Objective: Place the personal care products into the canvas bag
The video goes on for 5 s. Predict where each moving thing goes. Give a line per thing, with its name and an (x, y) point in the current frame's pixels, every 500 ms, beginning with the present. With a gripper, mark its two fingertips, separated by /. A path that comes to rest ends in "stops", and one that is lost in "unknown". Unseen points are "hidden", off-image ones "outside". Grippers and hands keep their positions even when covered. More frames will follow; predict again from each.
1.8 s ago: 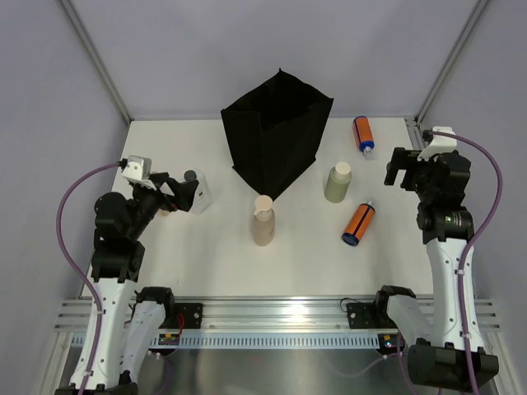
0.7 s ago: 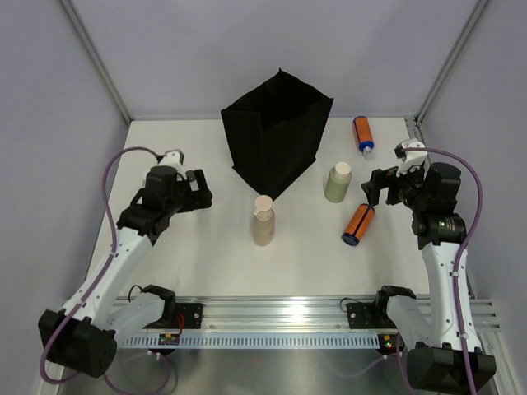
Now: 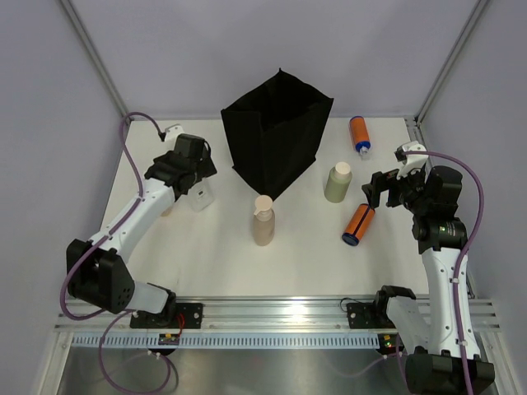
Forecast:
white bottle with dark cap: (198, 192) (198, 192) (198, 192) (198, 192) (202, 190) (218, 147) (253, 88) (276, 94) hidden hidden (288, 133)
robot's left gripper: (178, 180)/(205, 168) (178, 169)/(207, 175) (183, 170)/(208, 181) (187, 176)/(206, 183) (193, 179)/(206, 182) (197, 137)/(212, 139) (227, 51)/(242, 52) (264, 87)/(278, 89) (289, 104)/(302, 107) (288, 95)/(312, 102) (262, 60)/(294, 70)
robot's right gripper: (363, 186)/(392, 176) (363, 187)/(391, 176) (362, 187)/(390, 177) (362, 187)/(389, 177) (362, 187)/(390, 177) (363, 187)/(391, 177) (364, 187)/(392, 177) (365, 187)/(393, 177) (364, 187)/(393, 177) (364, 187)/(392, 178) (357, 195)/(382, 183)

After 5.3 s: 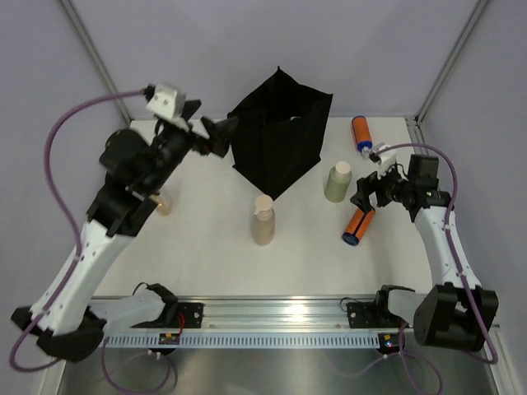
green bottle with cream cap: (338, 183) (338, 183) (338, 183) (342, 183) (322, 126) (288, 80) (283, 108) (272, 112) hidden hidden hidden
robot's left gripper: (204, 102)/(239, 117) (196, 201)/(223, 215) (197, 202)/(224, 215) (197, 201)/(224, 215) (198, 200)/(225, 215) (201, 199)/(227, 215) (206, 201)/(231, 219) (209, 202)/(233, 220) (212, 204)/(235, 222) (212, 201)/(236, 217) (223, 204)/(247, 217)
robot's right gripper: (351, 200)/(371, 185) (340, 193)/(360, 182) (327, 183)/(346, 174) (331, 187)/(346, 179) (311, 114)/(328, 98) (277, 81)/(294, 72) (275, 113)/(289, 100) (261, 117)/(273, 108) (268, 125)/(282, 115) (271, 134)/(288, 121) (283, 106)/(300, 89)

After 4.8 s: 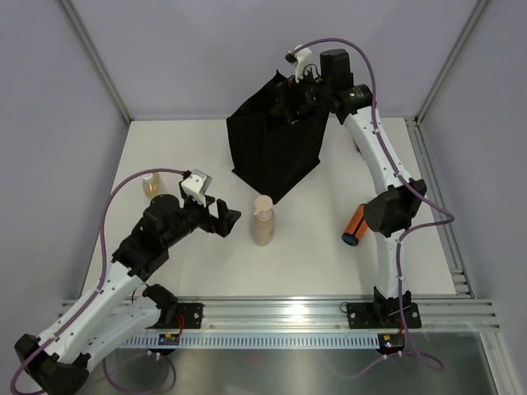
beige pump bottle: (263, 222) (263, 222) (263, 222) (260, 222) (269, 160) (274, 95) (271, 111) hidden hidden (274, 130) (274, 130)
robot's left gripper: (216, 199)/(240, 212) (235, 212)/(260, 225) (251, 210)/(276, 222) (259, 211)/(275, 218) (263, 159)/(281, 169) (268, 63)/(287, 69) (266, 115)/(282, 122) (259, 112)/(282, 123) (247, 98)/(273, 111) (197, 166)/(225, 182) (205, 201)/(230, 213)
robot's right gripper: (271, 112)/(289, 97) (337, 136)/(356, 119) (344, 191)/(360, 179) (351, 188)/(367, 176) (351, 189)/(368, 176) (351, 189)/(368, 177) (351, 189)/(367, 177) (351, 189)/(367, 178) (352, 212)/(365, 189) (373, 239)/(367, 211) (365, 237)/(353, 213)

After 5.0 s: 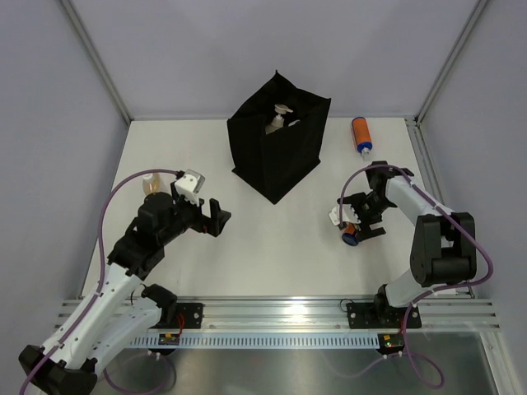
orange and blue bottle: (359, 223) (360, 226) (353, 215) (323, 137) (283, 80) (283, 108) (285, 105) hidden hidden hidden hidden
robot's left gripper: (205, 201)/(230, 213) (203, 201)/(229, 212) (203, 200)/(229, 212) (202, 200)/(228, 211) (201, 199)/(227, 210) (201, 199)/(227, 210) (187, 198)/(216, 202) (163, 215)/(190, 202) (149, 213)/(175, 199) (147, 195)/(170, 186) (147, 185)/(161, 179)
robot's right gripper: (366, 237)/(352, 214) (367, 236)/(357, 219) (353, 231)/(352, 214) (315, 151)/(323, 135) (270, 78)/(283, 68) (279, 120)/(292, 111) (279, 116)/(295, 105) (276, 116)/(295, 101) (324, 141)/(340, 116) (330, 178)/(344, 156) (334, 187)/(349, 166)

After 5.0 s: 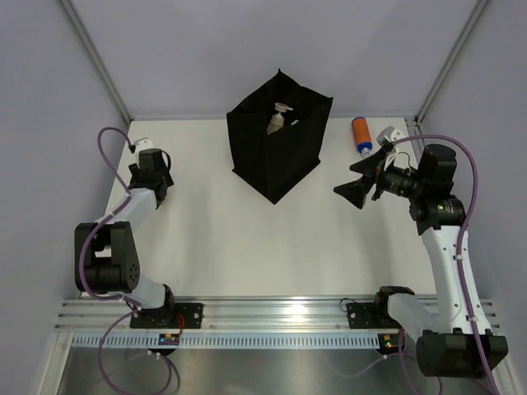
clear amber bottle: (155, 188) (178, 166) (226, 119) (267, 74) (269, 122) hidden hidden hidden hidden hidden hidden
orange and blue bottle: (361, 136) (361, 136) (361, 136) (361, 136) (361, 136) (361, 136) (361, 136) (361, 136) (361, 136) (360, 135) (352, 121)
robot's left gripper: (148, 184)/(162, 179) (168, 172)/(182, 167) (214, 121)/(228, 121) (254, 73)/(269, 73) (251, 130)/(270, 134) (234, 105)/(261, 112) (199, 177)/(226, 191) (200, 191)/(226, 205) (198, 190)/(225, 205) stops
robot's right gripper: (335, 188)/(350, 167) (340, 188)/(355, 168) (344, 187)/(360, 168) (349, 185)/(366, 168) (350, 185)/(367, 168) (357, 173)/(378, 168) (359, 111)/(385, 109) (353, 133)/(375, 130) (352, 144)/(370, 142) (353, 147)/(364, 146) (351, 128)/(364, 129)

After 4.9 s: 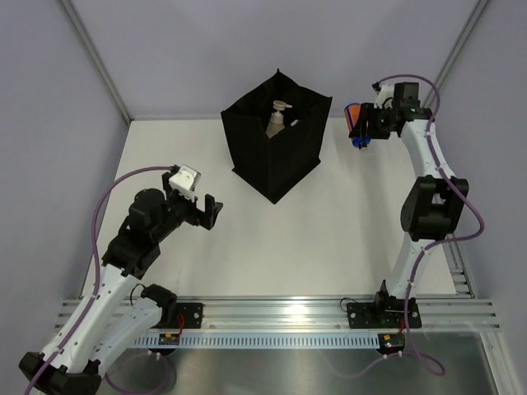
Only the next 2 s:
orange and blue bottle: (357, 127) (307, 79) (286, 105) (278, 125) (276, 139)
robot's right gripper: (350, 136)/(363, 136) (304, 96)/(318, 85) (282, 112)/(292, 98) (279, 131)/(293, 109) (307, 90)/(334, 74)

